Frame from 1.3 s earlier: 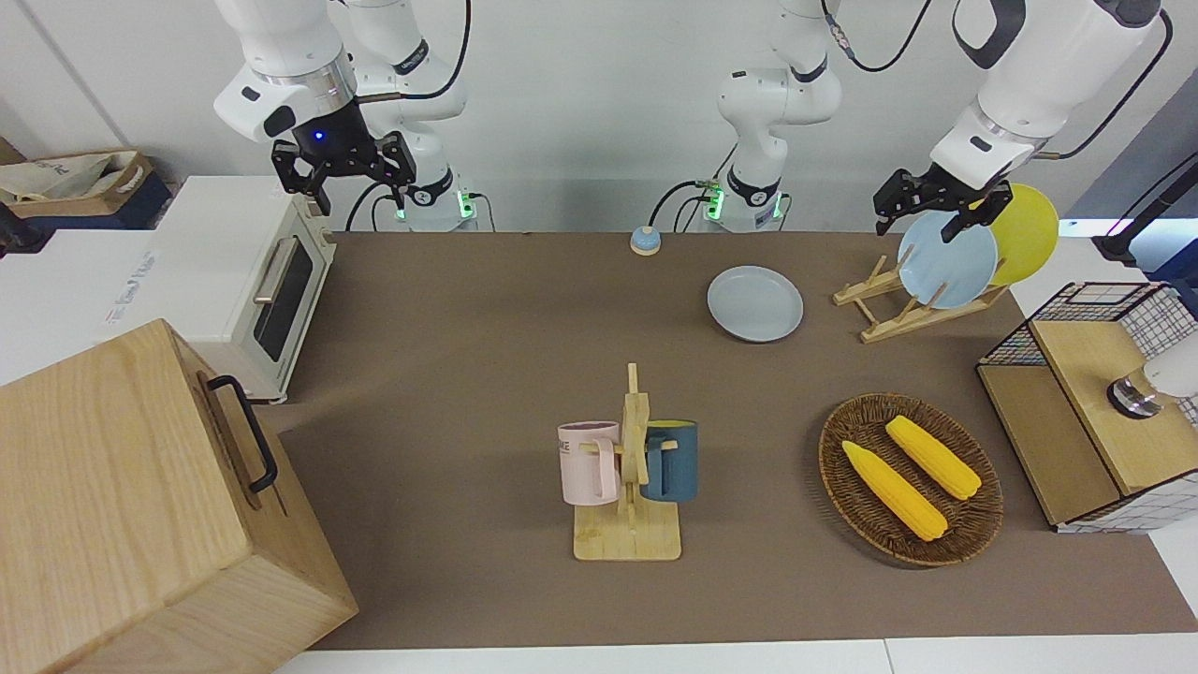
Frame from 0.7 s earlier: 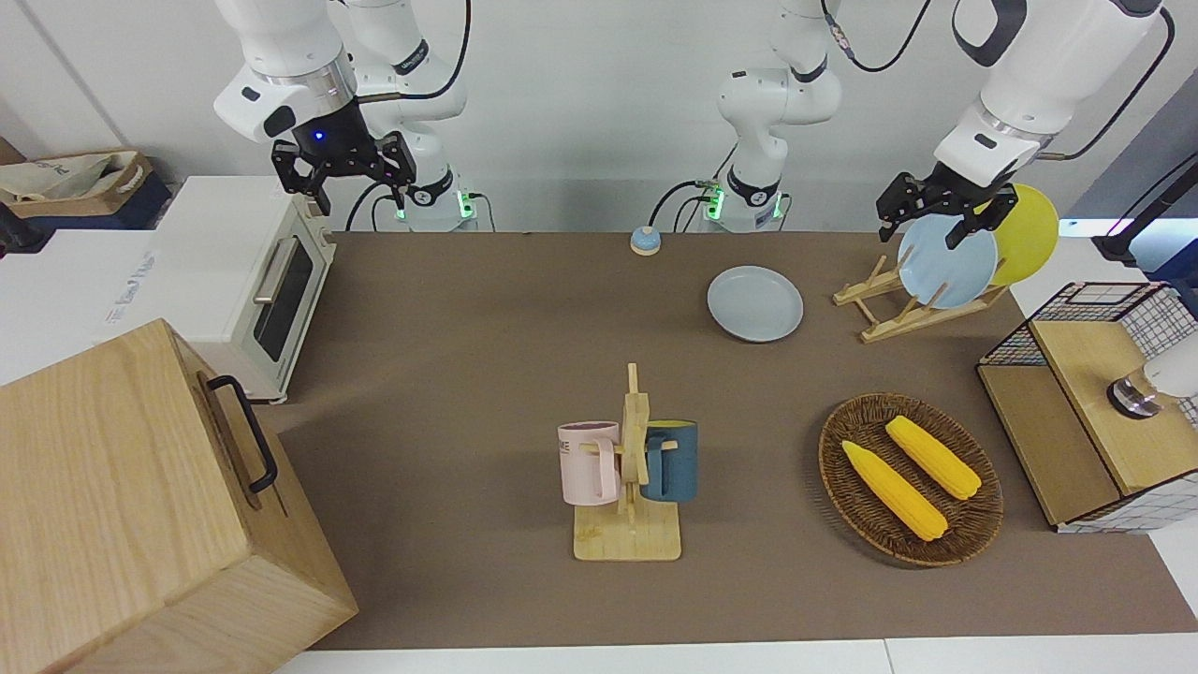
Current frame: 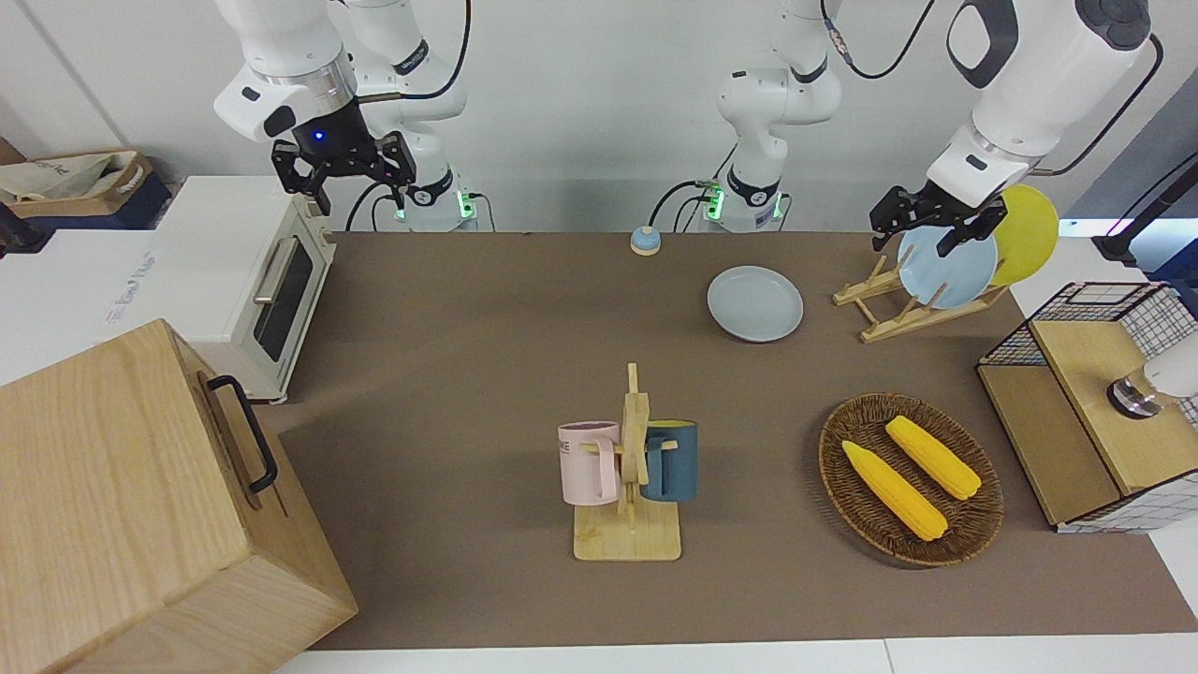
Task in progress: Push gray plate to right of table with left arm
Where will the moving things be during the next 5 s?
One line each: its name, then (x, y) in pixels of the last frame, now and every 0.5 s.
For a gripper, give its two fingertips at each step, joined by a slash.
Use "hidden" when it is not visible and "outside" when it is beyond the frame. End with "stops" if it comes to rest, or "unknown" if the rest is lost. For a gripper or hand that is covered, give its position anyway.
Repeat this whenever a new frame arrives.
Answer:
gray plate: (754, 303) (754, 303) (754, 303) (754, 303) (754, 303) (754, 303) (754, 303) (754, 303) (756, 306) (755, 310) (711, 321)
right gripper: (876, 249)/(940, 255) (867, 252)/(929, 258) (847, 248)/(905, 253) (811, 259)/(864, 261) (791, 283)/(841, 285) (786, 293)/(835, 295) (784, 301)/(830, 302) (782, 309)/(826, 309) (789, 310)/(814, 310) (793, 311)/(800, 311) (750, 322)/(757, 322)

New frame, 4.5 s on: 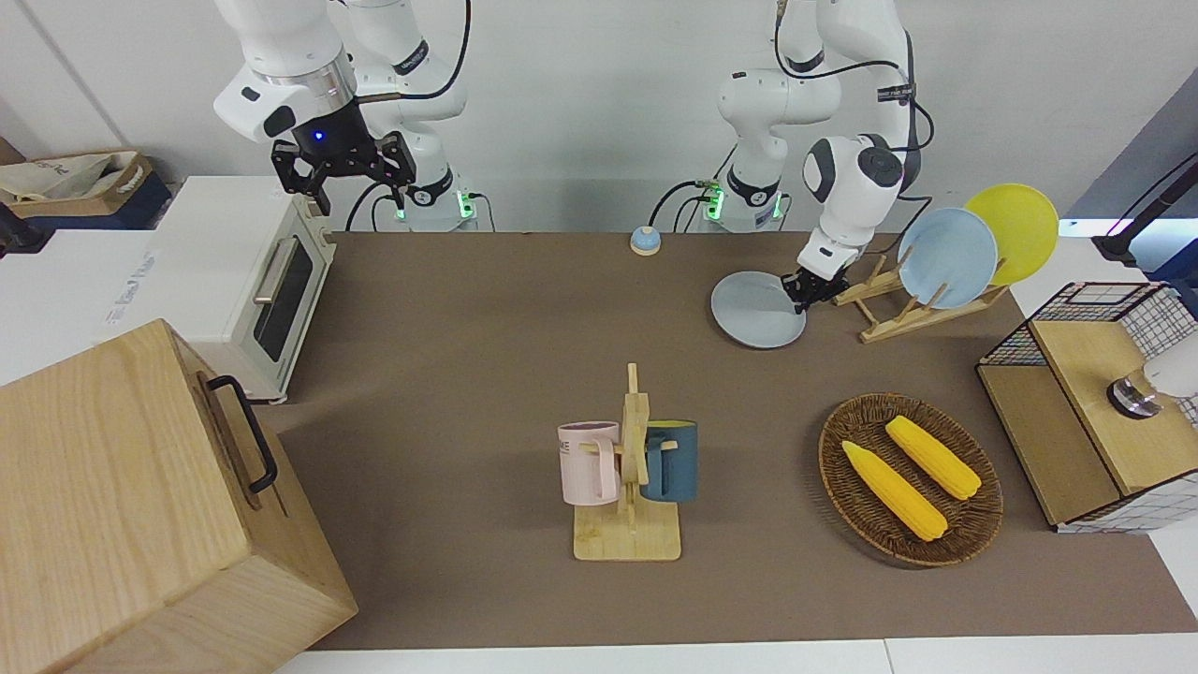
gray plate: (758, 309) (714, 320) (670, 331) (608, 342) (546, 352) (508, 359) stops
right gripper: (796, 311)/(803, 311) (753, 321)/(760, 321) (709, 331)/(717, 331) (649, 341)/(656, 341) (588, 351)/(596, 351) (553, 355)/(560, 355) (541, 359)/(575, 359) (555, 356)/(604, 352) (657, 321)/(712, 321) (765, 283)/(826, 289) (859, 251)/(925, 260)

